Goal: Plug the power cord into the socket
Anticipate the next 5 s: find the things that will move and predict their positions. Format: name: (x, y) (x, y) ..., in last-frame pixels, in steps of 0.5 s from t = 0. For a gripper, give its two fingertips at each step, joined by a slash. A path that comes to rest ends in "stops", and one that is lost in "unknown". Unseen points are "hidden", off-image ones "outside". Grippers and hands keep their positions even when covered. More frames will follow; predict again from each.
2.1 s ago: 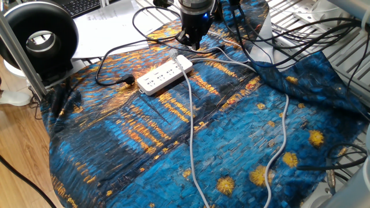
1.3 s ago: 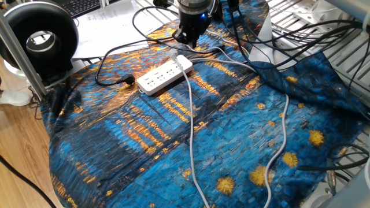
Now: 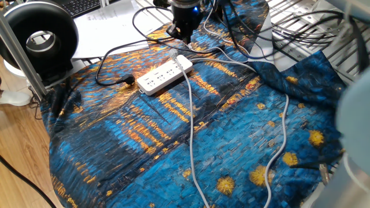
gripper: (186, 43)/(187, 42) (179, 35)/(180, 34) (174, 35)/(174, 35) (167, 34)/(170, 32) (162, 35)/(166, 30) (161, 34)/(165, 29) (166, 26)/(169, 20) (161, 32)/(165, 25) (163, 39)/(168, 32) (162, 47)/(166, 39) (165, 50)/(169, 43)

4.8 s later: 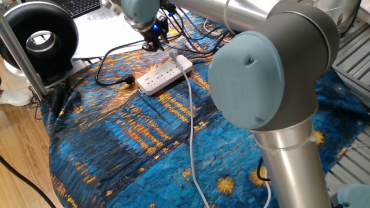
gripper: (163, 50)/(168, 43) (167, 50)/(171, 42) (164, 51)/(168, 42) (163, 52)/(168, 43) (167, 52)/(172, 44) (166, 54)/(172, 46) (164, 54)/(170, 46) (165, 54)/(171, 46) (166, 56)/(173, 48) stops

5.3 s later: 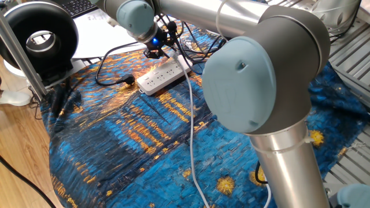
gray power cord plug: (173, 54) (173, 54) (173, 54) (173, 53) (173, 53) (173, 53) (172, 52) (166, 49) (159, 48) (158, 51) (160, 52)
gripper: (168, 56)/(175, 50) (170, 56)/(176, 50) (171, 55)/(177, 49) (172, 56)/(178, 50) (172, 56)/(178, 50) (175, 53)/(177, 52) (173, 53)/(174, 52) (166, 46)/(166, 46) (157, 48)/(157, 48) (156, 50)/(156, 50) (159, 52)/(159, 52)

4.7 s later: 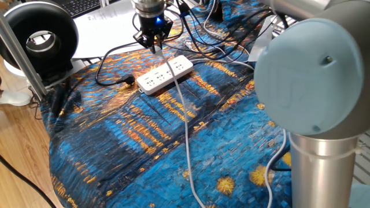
gray power cord plug: (158, 51) (162, 53) (159, 52) (165, 56) (169, 60) (170, 62) (170, 64) (171, 66) (173, 68) stops
gripper: (157, 51)/(157, 51) (161, 52)/(161, 52) (155, 52)/(156, 51) (162, 56)/(162, 55) (168, 60)/(168, 60) (168, 61)/(169, 61) (168, 64)/(168, 64) (170, 67)/(170, 66) stops

